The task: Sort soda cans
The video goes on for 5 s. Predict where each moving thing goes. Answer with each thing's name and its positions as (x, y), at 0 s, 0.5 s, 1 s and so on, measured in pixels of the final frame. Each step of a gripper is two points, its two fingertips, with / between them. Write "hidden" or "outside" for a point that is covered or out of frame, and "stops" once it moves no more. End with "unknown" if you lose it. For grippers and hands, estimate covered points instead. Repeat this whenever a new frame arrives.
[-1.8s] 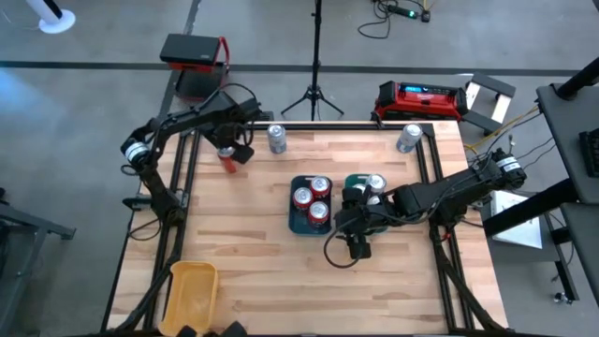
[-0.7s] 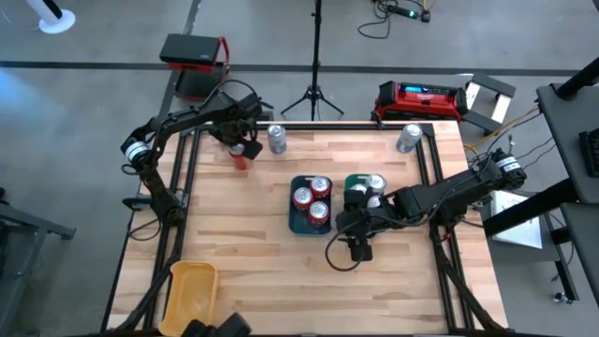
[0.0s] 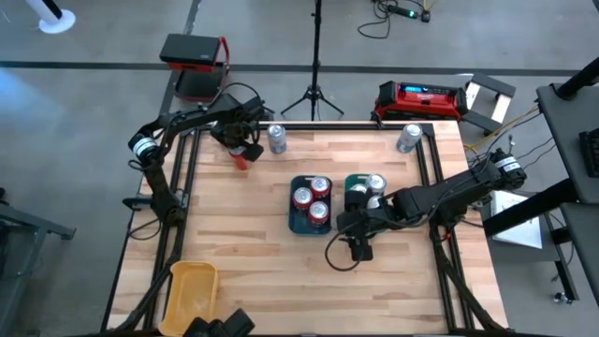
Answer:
red soda can: (239, 157) (234, 160) (255, 179) (276, 198) (289, 209) hidden hidden hidden hidden hidden hidden
left gripper: (230, 154)/(248, 154) (226, 156)/(243, 156) (250, 173)/(260, 179) (275, 189)/(276, 202) (292, 200)/(288, 217) (297, 203)/(293, 220) (302, 206)/(298, 224) stops
right gripper: (356, 209)/(357, 227) (356, 209)/(357, 227) (356, 208)/(357, 227) (356, 208)/(358, 227) (357, 208)/(359, 227) (357, 208)/(359, 227) (357, 209)/(359, 227) (356, 209)/(358, 229) (355, 208)/(356, 230) (353, 208)/(355, 232) (347, 210)/(349, 238)

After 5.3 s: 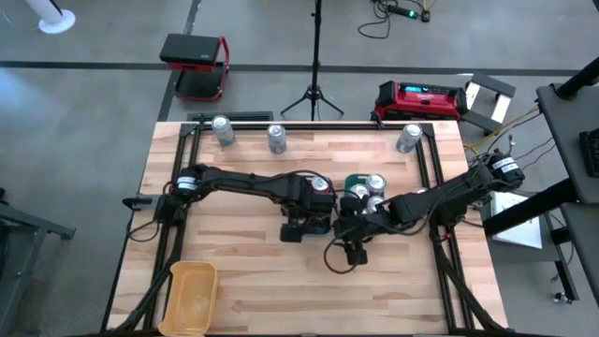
left gripper: (305, 205)/(300, 230) (300, 196)/(294, 222) (287, 208)/(285, 230) (288, 223)/(286, 241) (291, 227)/(286, 243) (293, 228)/(286, 240) (293, 218)/(289, 229) (291, 208)/(287, 218) (289, 213)/(284, 221) (277, 228)/(276, 233) (262, 251)/(257, 255)
right gripper: (342, 213)/(343, 242) (346, 207)/(347, 235) (328, 219)/(326, 242) (307, 230)/(305, 247) (301, 231)/(301, 246) (302, 229)/(305, 244) (315, 227)/(317, 241) (312, 230)/(314, 242) (317, 227)/(319, 239) (339, 227)/(341, 240) (333, 236)/(334, 250)

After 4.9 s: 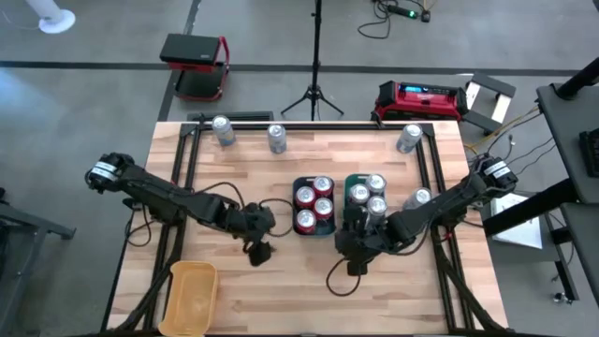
yellow tray: (189, 299) (189, 299) (190, 298) (192, 297) (201, 271) (231, 212) (242, 201) (248, 202) (254, 202) (259, 202) (259, 202)
left gripper: (271, 245)/(267, 249) (228, 273)/(217, 277) (212, 278)/(201, 282) (212, 269)/(206, 270) (222, 242)/(218, 243) (244, 186)/(241, 187) (251, 178)/(247, 180) (254, 177)/(250, 179) (256, 176)/(252, 179) (257, 178)/(254, 181) (252, 190)/(248, 193)
right gripper: (335, 235)/(337, 250) (322, 239)/(324, 253) (315, 246)/(317, 257) (312, 255)/(314, 262) (310, 259)/(312, 265) (310, 262)/(312, 268) stops

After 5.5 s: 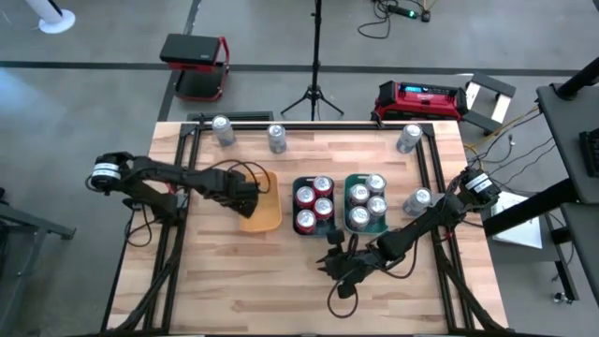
left gripper: (246, 202)/(243, 205) (246, 197)/(243, 200) (246, 191)/(243, 195) (251, 201)/(245, 211) (255, 217)/(248, 225) (253, 221)/(247, 227) (247, 218)/(242, 223) (244, 218)/(240, 222) (245, 211)/(240, 220) (250, 197)/(244, 209) (254, 187)/(247, 197)

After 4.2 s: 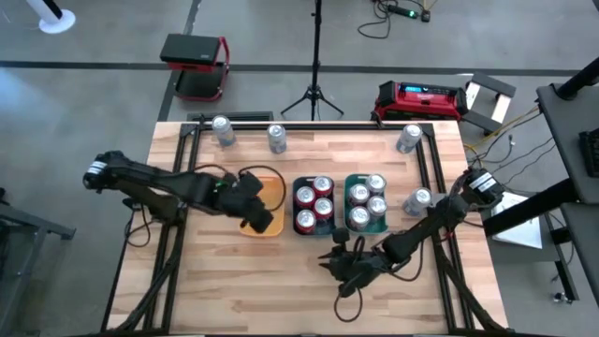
left gripper: (246, 205)/(241, 218) (253, 192)/(246, 203) (254, 184)/(247, 195) (252, 181)/(246, 191) (251, 178)/(246, 188) (254, 157)/(249, 171) (264, 138)/(257, 155) (279, 127)/(271, 152) (284, 127)/(275, 152) (285, 132)/(278, 149) (286, 132)/(278, 148)
right gripper: (317, 257)/(318, 265) (315, 255)/(315, 263) (314, 258)/(315, 265) (314, 260)/(315, 267) (316, 258)/(317, 266) (326, 245)/(325, 259) (338, 227)/(332, 247) (339, 190)/(332, 219) (327, 174)/(317, 200) (324, 166)/(313, 189) (324, 160)/(309, 183)

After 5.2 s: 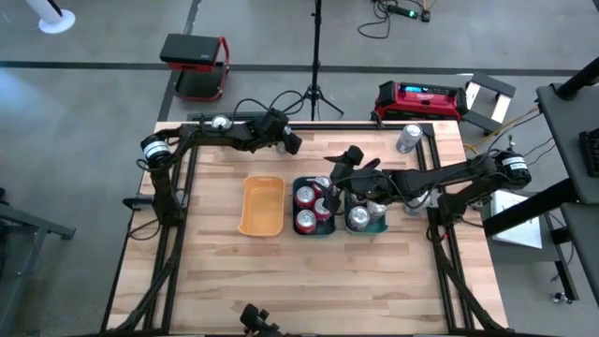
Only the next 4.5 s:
silver and blue soda can: (283, 139) (271, 127) (256, 156) (260, 176) (262, 188) (264, 190) (268, 191) stops
left gripper: (286, 132)/(278, 148) (275, 120)/(267, 136) (259, 146)/(252, 164) (263, 166)/(256, 184) (265, 179)/(260, 196) (267, 181)/(261, 198) (271, 182)/(265, 200) (274, 182)/(269, 201) (271, 178)/(267, 203) (258, 176)/(261, 202)

